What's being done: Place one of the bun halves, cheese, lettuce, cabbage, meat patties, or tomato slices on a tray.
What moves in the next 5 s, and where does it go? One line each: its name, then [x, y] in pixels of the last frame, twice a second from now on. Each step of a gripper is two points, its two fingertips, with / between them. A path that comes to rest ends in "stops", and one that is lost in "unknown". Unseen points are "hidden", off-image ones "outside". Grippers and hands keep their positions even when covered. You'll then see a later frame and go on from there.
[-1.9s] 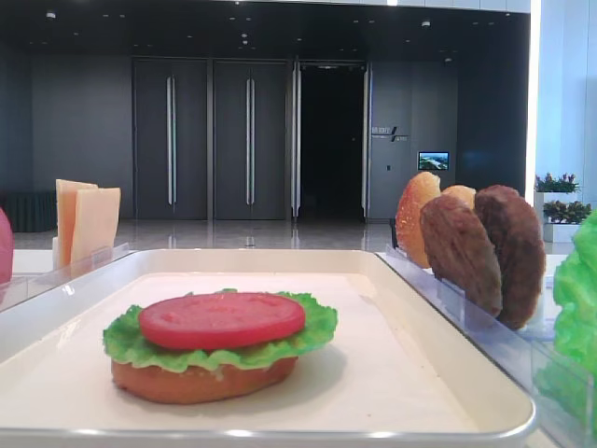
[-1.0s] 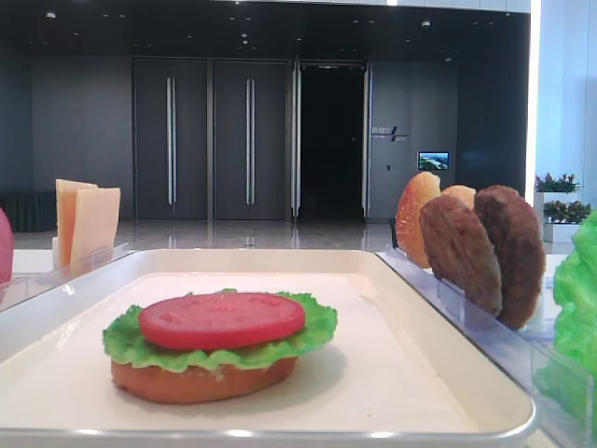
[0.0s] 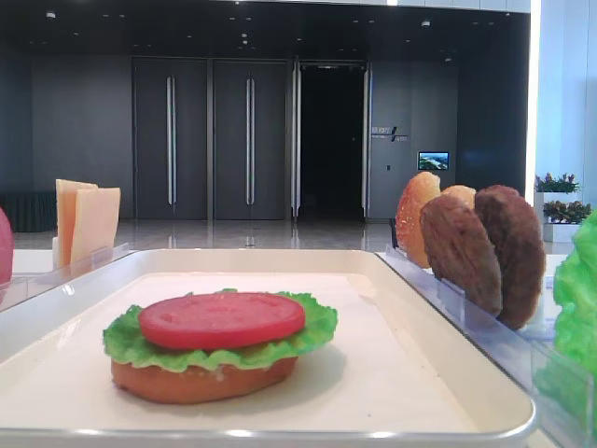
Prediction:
robot's right gripper: outside outside outside outside outside [499, 70]/[581, 79] [403, 82]/[484, 96] [372, 140]/[452, 150] [373, 176]/[445, 180] [384, 207]/[455, 206] [401, 208]/[470, 205]

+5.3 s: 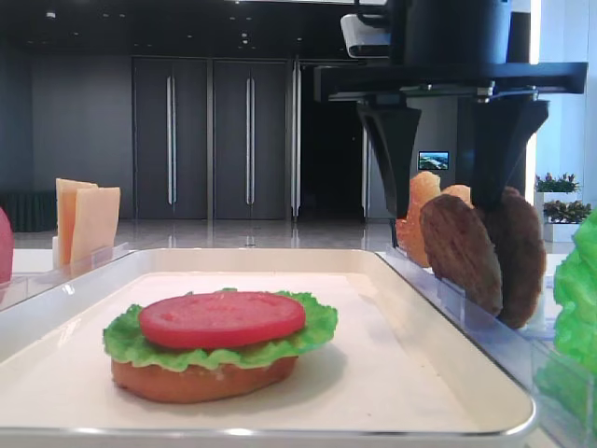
brown meat patty: [461, 256] [461, 256] [463, 259] [460, 234] [433, 146] [357, 77] [233, 99] [171, 157] [179, 237] [188, 269] [196, 274]
robot's right gripper: [402, 222]/[472, 218] [406, 250]/[471, 244] [428, 249]/[455, 247] [433, 233]/[457, 231] [422, 121]/[446, 122] outside/[335, 16] [252, 46]/[274, 70] [160, 114]/[181, 141] [194, 199]/[213, 223] [202, 219]/[220, 243] [201, 218]/[223, 246]

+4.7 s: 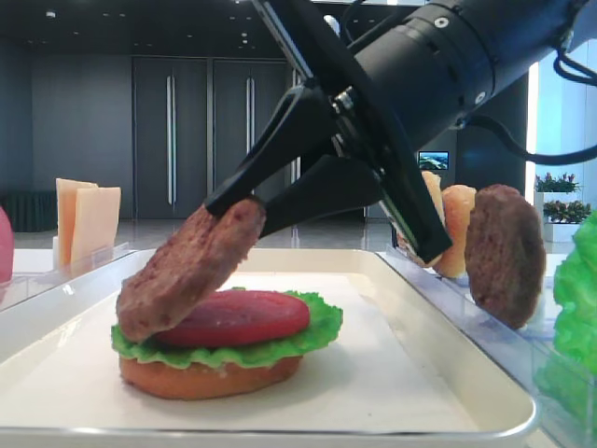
brown meat patty: [191, 269] [200, 279] [217, 301] stops
robot's right gripper: [202, 220]/[221, 243] [189, 203]/[236, 261] [229, 124]/[283, 180] [374, 21]/[424, 61] outside outside stops

